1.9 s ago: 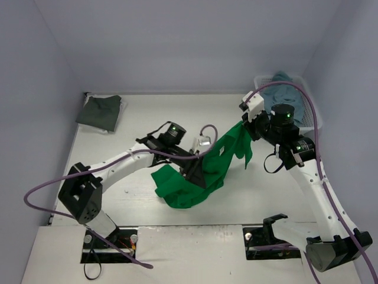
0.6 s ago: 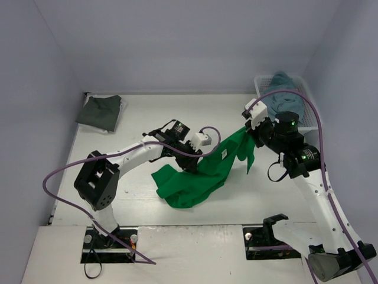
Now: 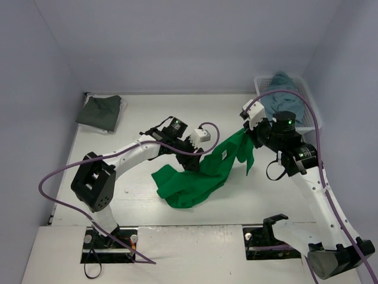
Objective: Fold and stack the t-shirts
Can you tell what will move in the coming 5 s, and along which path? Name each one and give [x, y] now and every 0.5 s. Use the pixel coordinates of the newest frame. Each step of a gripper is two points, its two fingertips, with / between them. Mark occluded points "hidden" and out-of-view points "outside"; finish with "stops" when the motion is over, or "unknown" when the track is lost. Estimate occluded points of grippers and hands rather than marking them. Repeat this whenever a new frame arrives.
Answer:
green t-shirt: [204, 172] [204, 172] [203, 171] [201, 168] [196, 159] [190, 150] [184, 147] [187, 123] [191, 98] [189, 121] [188, 156]
robot's left gripper: [194, 163]/[198, 169] [196, 164]/[200, 170] [197, 171]/[198, 172] [186, 145]/[186, 145] [171, 114]/[171, 114] [155, 104]/[155, 104] [128, 121]/[128, 121] [155, 81]/[155, 81] [133, 51]/[133, 51] [126, 105]/[126, 105] [112, 119]/[112, 119]
robot's right gripper: [244, 132]/[244, 132] [242, 133]/[242, 133] [242, 133]/[242, 133] [241, 133]/[241, 133] [234, 126]/[234, 126] [248, 109]/[248, 109] [246, 120]/[246, 120] [230, 93]/[230, 93] [260, 65]/[260, 65] [257, 98]/[257, 98] [265, 104]/[265, 104]

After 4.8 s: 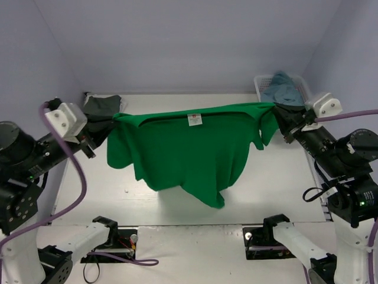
green t-shirt: [191, 147] [183, 173] [184, 172] [181, 167] [181, 164] [179, 161] [177, 161] [177, 163] stops
robot's left gripper: [119, 116]/[119, 116] [114, 130]/[114, 130] [123, 128]/[123, 128] [139, 120]/[139, 120] [143, 118]/[143, 118] [139, 116]/[139, 116] [137, 123]/[137, 123] [137, 120]/[137, 120] [137, 126]/[137, 126] [136, 125]/[136, 125] [137, 129]/[137, 129]
robot's right gripper: [267, 102]/[267, 102] [267, 117]/[267, 117] [257, 115]/[257, 115] [228, 112]/[228, 112] [214, 109]/[214, 109] [204, 104]/[204, 104] [197, 115]/[204, 110] [206, 114]/[214, 109] [213, 153]/[213, 153] [209, 173]/[209, 173] [212, 184]/[212, 184]

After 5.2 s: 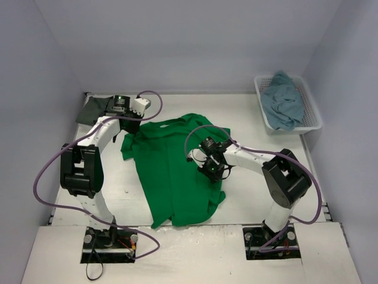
green t-shirt: [176, 165] [180, 158] [184, 151] [188, 144] [188, 145] [187, 146] stops
robot's left gripper: [137, 131]/[137, 131] [132, 133]/[132, 133] [130, 138]/[130, 138] [127, 141]/[127, 141] [125, 146]/[125, 146] [124, 148]/[124, 148] [122, 152]/[122, 152] [121, 153]/[121, 153] [122, 154]/[122, 154] stops
robot's right gripper: [213, 185]/[213, 185] [219, 173]/[219, 173] [231, 150]/[231, 150] [231, 123]/[231, 123] [234, 125]/[238, 122] [233, 142]/[236, 140] [237, 129]/[243, 126] [239, 137]/[245, 135] [238, 137]/[243, 135] [240, 138]/[245, 136] [243, 139]/[247, 137]

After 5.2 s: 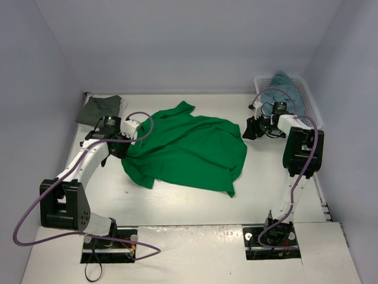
green t-shirt: [185, 148] [185, 148] [184, 148] [184, 147] [184, 146] [184, 145] [185, 145] [191, 143] [195, 142] stops
robot's left gripper: [124, 156]/[124, 156] [122, 155]/[126, 157] [117, 152]/[129, 158] [116, 151]/[128, 157] [115, 154]/[127, 159] [115, 154]/[127, 159] [115, 155]/[127, 159] [116, 155]/[128, 160] [116, 155]/[128, 160] [120, 133]/[132, 138] [142, 118]/[143, 118]
robot's right gripper: [242, 138]/[246, 136] [240, 132]/[243, 130] [235, 135]/[237, 133] [231, 132]/[231, 132] [224, 107]/[224, 107] [214, 116]/[221, 111] [219, 117]/[227, 113] [238, 115]/[247, 111] [243, 114]/[254, 109] [231, 120]/[231, 120] [224, 146]/[224, 146]

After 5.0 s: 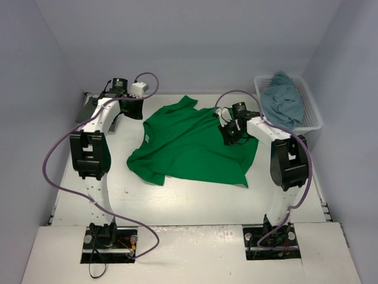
robot's left gripper: [142, 118]/[143, 118] [160, 117]/[160, 117] [168, 119]/[168, 119] [166, 115]/[166, 115] [154, 112]/[154, 112] [146, 112]/[146, 112] [140, 113]/[140, 113] [135, 120]/[137, 121] [132, 149]/[136, 153] [131, 151]/[136, 155] [132, 153]/[137, 157]
robot's right gripper: [224, 146]/[224, 146] [226, 157]/[226, 157] [226, 161]/[226, 161] [228, 165]/[228, 165] [234, 171]/[234, 171] [241, 173]/[241, 173] [241, 160]/[247, 156] [241, 173]/[247, 166] [250, 183]/[254, 173] [251, 188]/[255, 179] [250, 187]/[250, 186]

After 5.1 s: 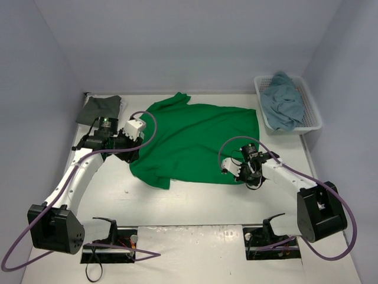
green t-shirt: [191, 142] [193, 142] [193, 142] [193, 142] [193, 142] [193, 142] [193, 142] [193, 141] [193, 139] [194, 135] [194, 133]
robot's left gripper: [132, 153]/[137, 157] [137, 164]/[144, 172] [142, 172]/[146, 182] [147, 176]/[149, 187] [152, 176]/[154, 188] [158, 180]/[159, 185] [157, 183]/[157, 183] [154, 175]/[154, 175] [149, 168]/[149, 168] [148, 152]/[148, 152] [154, 146]/[154, 146]
robot's right gripper: [250, 186]/[250, 186] [256, 182]/[256, 182] [256, 179]/[256, 179] [254, 176]/[254, 176] [254, 176]/[254, 176] [254, 176]/[254, 176] [254, 175]/[254, 175] [258, 178]/[258, 178] [256, 172]/[256, 172] [255, 164]/[255, 164] [257, 154]/[257, 154]

